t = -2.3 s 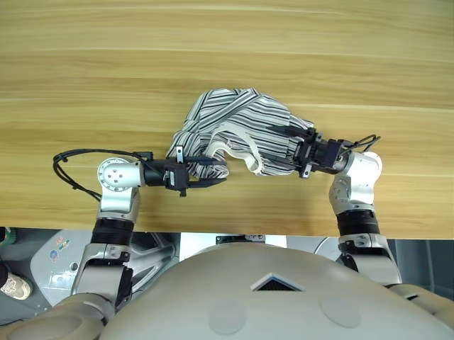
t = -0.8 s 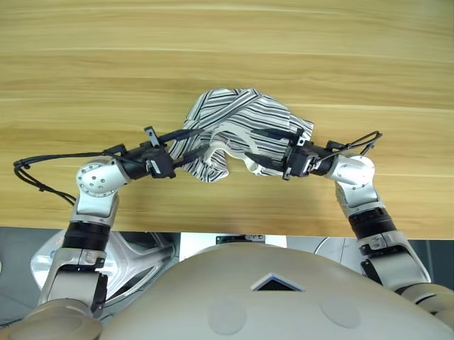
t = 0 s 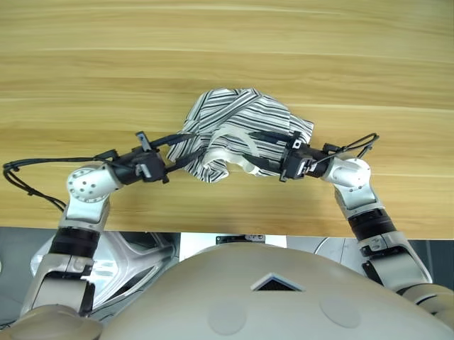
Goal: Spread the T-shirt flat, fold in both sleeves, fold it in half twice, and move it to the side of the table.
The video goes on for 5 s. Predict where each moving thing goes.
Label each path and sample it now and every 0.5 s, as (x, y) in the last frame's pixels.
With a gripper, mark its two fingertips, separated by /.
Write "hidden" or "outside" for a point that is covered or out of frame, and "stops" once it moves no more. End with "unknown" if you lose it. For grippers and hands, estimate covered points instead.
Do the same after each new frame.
black-and-white striped T-shirt: (239, 131) (239, 131) (238, 131) (237, 131) (236, 130) (234, 132) (232, 134) (219, 133) stops
left gripper: (197, 135)/(204, 150) (204, 145)/(206, 160) (194, 145)/(196, 159) (184, 145)/(184, 158) (173, 144)/(173, 157) (170, 132)/(171, 151) (167, 120)/(170, 146) (145, 113)/(155, 153) (180, 144)/(183, 200) (180, 141)/(181, 182) (175, 150)/(172, 187)
right gripper: (248, 134)/(242, 154) (248, 136)/(242, 156) (252, 136)/(246, 155) (255, 135)/(250, 155) (259, 135)/(254, 154) (263, 133)/(258, 157) (268, 131)/(263, 160) (274, 125)/(266, 169) (272, 150)/(270, 196) (257, 169)/(262, 207) (257, 161)/(259, 198)

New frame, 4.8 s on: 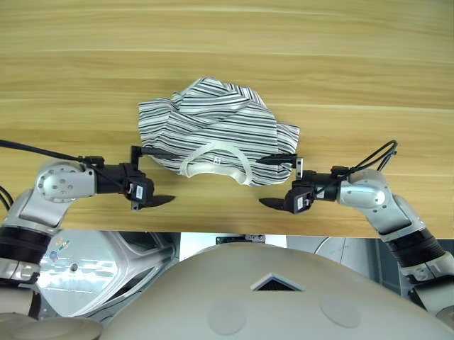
black-and-white striped T-shirt: (219, 133) (219, 133) (219, 131) (220, 129) (220, 129) (230, 105) (250, 48) (241, 97) (244, 111) (239, 23) (236, 63)
left gripper: (180, 157)/(176, 197) (165, 136)/(164, 166) (170, 146)/(168, 166) (175, 156)/(173, 165) (176, 160)/(174, 165) (157, 88)/(155, 94) outside outside (82, 147)/(77, 159) outside outside
right gripper: (255, 161)/(258, 200) (259, 161)/(262, 195) (264, 165)/(266, 185) (269, 169)/(270, 174) (267, 168)/(270, 173) (309, 90)/(310, 98) outside outside outside outside outside

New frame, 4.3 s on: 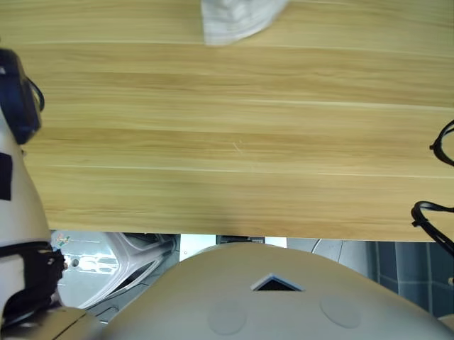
black-and-white striped T-shirt: (240, 7) (237, 47) (235, 87) (233, 119) stops
left gripper: outside outside outside (169, 165)/(165, 180) (153, 126)/(154, 164) (129, 129)/(129, 155) (137, 137)/(136, 152) (140, 143)/(139, 148) (136, 131)/(136, 135) (151, 125)/(150, 130) (181, 125)/(179, 129)
right gripper: outside outside outside (298, 186)/(302, 198) (298, 163)/(305, 197) (301, 155)/(306, 199) (300, 156)/(305, 201) (298, 156)/(303, 201) (297, 156)/(302, 201) (296, 156)/(300, 201) (293, 155)/(297, 200)

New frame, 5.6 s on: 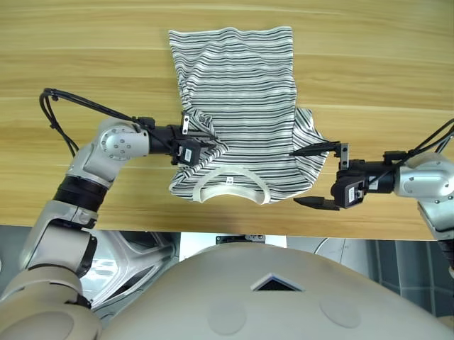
left gripper: (219, 138)/(216, 146) (216, 122)/(216, 152) (187, 108)/(194, 152) (182, 109)/(190, 151) (184, 106)/(193, 147) (185, 109)/(194, 150) (184, 106)/(194, 147) (185, 106)/(194, 147) (186, 106)/(195, 147) (186, 108)/(196, 148) (187, 110)/(197, 150)
right gripper: (289, 154)/(293, 199) (289, 149)/(292, 195) (384, 102)/(369, 145) (357, 107)/(347, 148) (331, 105)/(326, 147) (321, 113)/(321, 152) (318, 130)/(321, 152) (316, 137)/(319, 152) (315, 145)/(317, 152) (301, 143)/(304, 148) (285, 140)/(289, 146)

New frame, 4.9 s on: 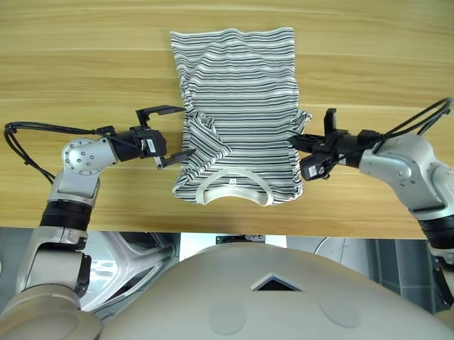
left gripper: (187, 109)/(196, 149) (191, 113)/(200, 152) (191, 113)/(200, 152) (169, 108)/(181, 151) (147, 103)/(162, 150) (126, 98)/(143, 149) (155, 136)/(161, 180) (178, 159)/(176, 198) (191, 163)/(186, 197) (192, 170)/(187, 194) (189, 178)/(186, 190)
right gripper: (287, 139)/(292, 145) (275, 142)/(280, 148) (265, 142)/(270, 149) (302, 112)/(295, 134) (339, 82)/(321, 120) (377, 52)/(346, 106) (344, 110)/(330, 156) (316, 148)/(312, 188) (295, 156)/(294, 196) (287, 171)/(288, 198) (284, 187)/(287, 198)

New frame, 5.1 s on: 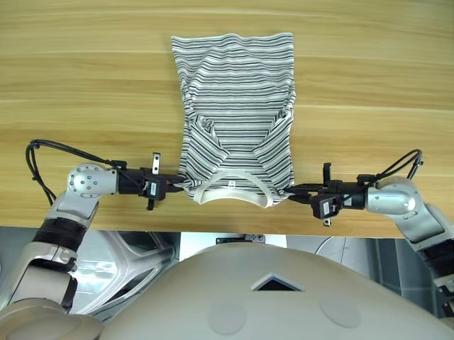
black-and-white striped T-shirt: (236, 118) (238, 118) (227, 153) (225, 132) (227, 118) (231, 107) (230, 101) (228, 99) (227, 98) (223, 96) (221, 95)
left gripper: (187, 180)/(185, 188) (186, 180)/(184, 188) (176, 193)/(172, 205) (168, 162)/(166, 174) (163, 109)/(169, 123) (180, 103)/(182, 112) (174, 82)/(177, 91) (170, 88)/(179, 99) (166, 84)/(175, 96) (162, 85)/(169, 95) (159, 85)/(165, 93)
right gripper: (284, 189)/(287, 197) (294, 188)/(298, 195) (293, 219)/(299, 228) (305, 153)/(309, 163) (297, 89)/(300, 98) (296, 57)/(297, 66) (289, 53)/(288, 62) (280, 40)/(279, 49) (268, 48)/(269, 57) (267, 52)/(267, 61) (267, 55)/(265, 63)

